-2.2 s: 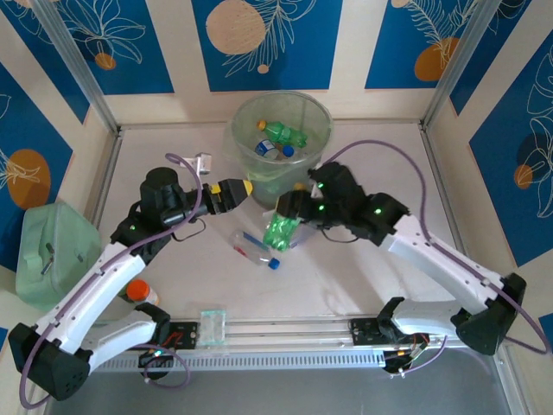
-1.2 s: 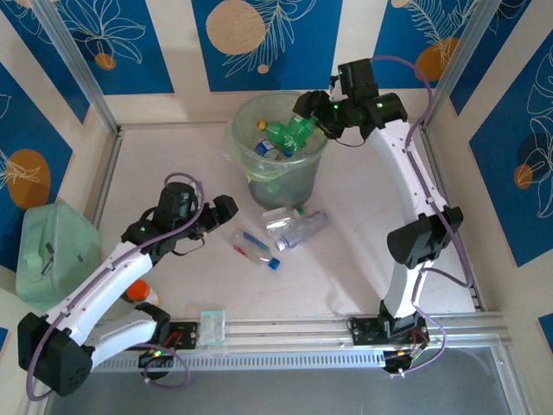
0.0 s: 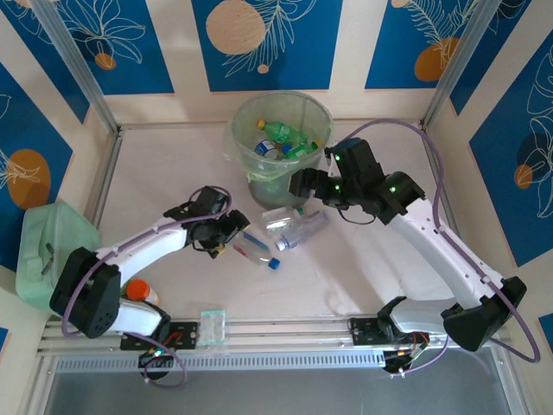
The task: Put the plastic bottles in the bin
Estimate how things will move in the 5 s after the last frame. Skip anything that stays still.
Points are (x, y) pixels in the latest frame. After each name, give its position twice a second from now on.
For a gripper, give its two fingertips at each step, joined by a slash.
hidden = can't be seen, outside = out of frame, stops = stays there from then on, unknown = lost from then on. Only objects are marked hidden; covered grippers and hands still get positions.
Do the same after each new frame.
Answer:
clear bottle with blue cap: (254, 249) (254, 249) (254, 231) (253, 214) (257, 208) (261, 206) (263, 203) (270, 150) (272, 133) (266, 134) (257, 138)
robot's left gripper: (225, 247)/(245, 228) (231, 250)/(248, 234) (237, 248)/(249, 237) (241, 213)/(252, 206) (245, 183)/(254, 181) (251, 187)/(259, 184) (251, 182)/(263, 176) (190, 155)/(211, 144) (204, 188)/(221, 174) (210, 200)/(226, 186) (210, 199)/(225, 186)
robot's right gripper: (295, 185)/(322, 192) (296, 193)/(323, 200) (293, 196)/(319, 202) (279, 195)/(307, 196) (254, 210)/(283, 202) (248, 212)/(274, 203) (250, 209)/(268, 204) (255, 158)/(272, 158) (270, 116)/(284, 126) (265, 104)/(284, 121) (288, 114)/(308, 129)

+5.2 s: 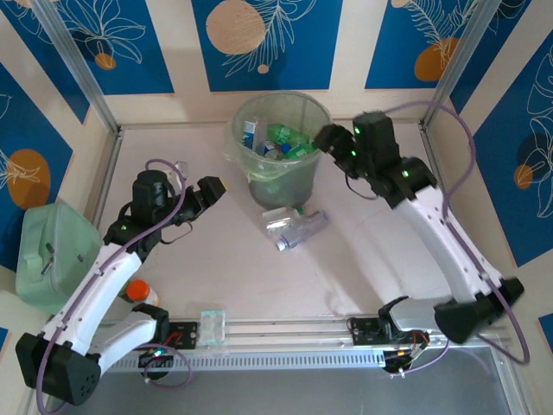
bluish clear bottle with white cap: (303, 230) (303, 230) (303, 230) (304, 233) (303, 236) (295, 223) (286, 209) (283, 205) (282, 195) (276, 177) (270, 167)
robot's left gripper: (211, 199)/(225, 186) (214, 204)/(227, 192) (216, 205)/(229, 193) (218, 206)/(230, 194) (221, 207)/(235, 193) (262, 212)/(272, 204) (283, 212)/(289, 209) (286, 211)/(289, 209) (288, 203)/(290, 202) (280, 187)/(281, 181) (277, 178)/(275, 171)
robot's right gripper: (322, 137)/(341, 153) (325, 197)/(341, 215) (315, 205)/(330, 223) (313, 214)/(325, 228) (316, 214)/(327, 223) (294, 195)/(307, 199) (280, 172)/(292, 175) (274, 176)/(286, 178) (273, 165)/(298, 171) (280, 194)/(304, 194) (267, 196)/(288, 194)

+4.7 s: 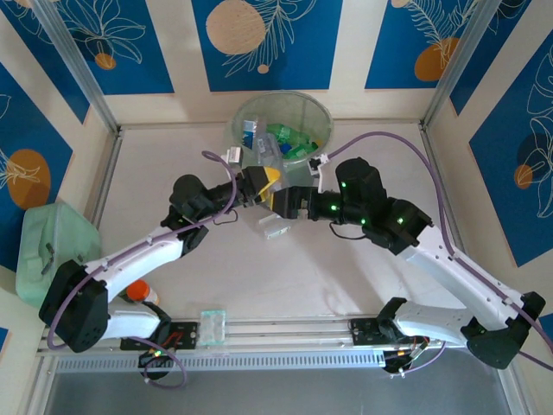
bluish clear bottle with white cap: (272, 168) (268, 166) (270, 160) (290, 143) (301, 123) (295, 123) (285, 128) (279, 131) stops
robot's left gripper: (279, 180)/(278, 173) (277, 177)/(275, 171) (277, 180)/(274, 169) (243, 176)/(256, 174) (231, 203)/(252, 205) (235, 221)/(259, 224) (242, 222)/(266, 229) (255, 218)/(276, 233) (256, 217)/(274, 233) (264, 224)/(276, 237) (271, 224)/(283, 236)
robot's right gripper: (272, 199)/(296, 197) (268, 195)/(285, 193) (271, 192)/(284, 191) (299, 161)/(314, 162) (303, 144)/(319, 144) (286, 122)/(312, 124) (293, 140)/(319, 143) (320, 182)/(344, 190) (322, 179)/(343, 189) (327, 181)/(347, 191) (337, 181)/(357, 191)

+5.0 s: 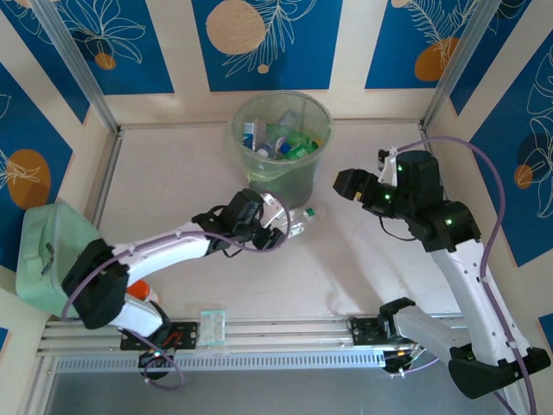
clear square bottle with white label: (289, 224) (295, 191) (297, 173) (300, 155) (302, 141) (302, 140) (307, 133) (313, 119) (308, 120) (299, 126) (304, 124)
robot's left gripper: (271, 224)/(283, 236) (276, 203)/(289, 209) (288, 181)/(294, 180) (294, 171)/(293, 166) (297, 167)/(293, 162) (297, 167)/(292, 162) (285, 176)/(286, 168) (206, 172)/(234, 167) (193, 189)/(223, 182) (191, 195)/(221, 188) (189, 196)/(219, 189)
robot's right gripper: (337, 181)/(357, 191) (329, 175)/(349, 179) (304, 168)/(330, 167) (300, 144)/(327, 147) (296, 131)/(313, 134) (294, 131)/(306, 133) (301, 127)/(314, 130) (315, 102)/(328, 111) (307, 107)/(319, 119) (302, 102)/(319, 120) (299, 106)/(317, 122)

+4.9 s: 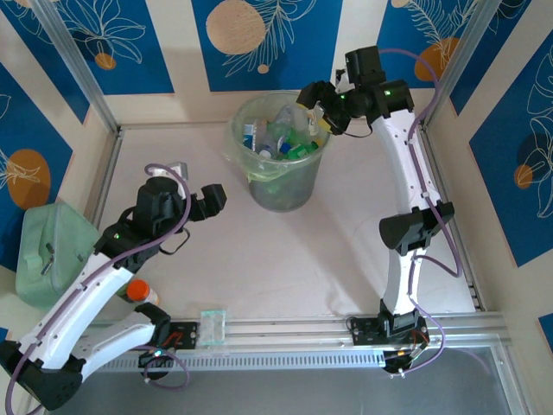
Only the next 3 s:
robot's left gripper: (189, 196)/(219, 189) (188, 197)/(218, 190) (186, 197)/(217, 190) (168, 191)/(202, 189) (159, 182)/(191, 181) (160, 198)/(190, 199) (159, 198)/(189, 198)
robot's right gripper: (300, 105)/(319, 122) (296, 103)/(310, 111) (291, 97)/(306, 102) (332, 149)/(366, 153) (379, 225)/(410, 235) (362, 198)/(391, 203) (355, 194)/(383, 196)

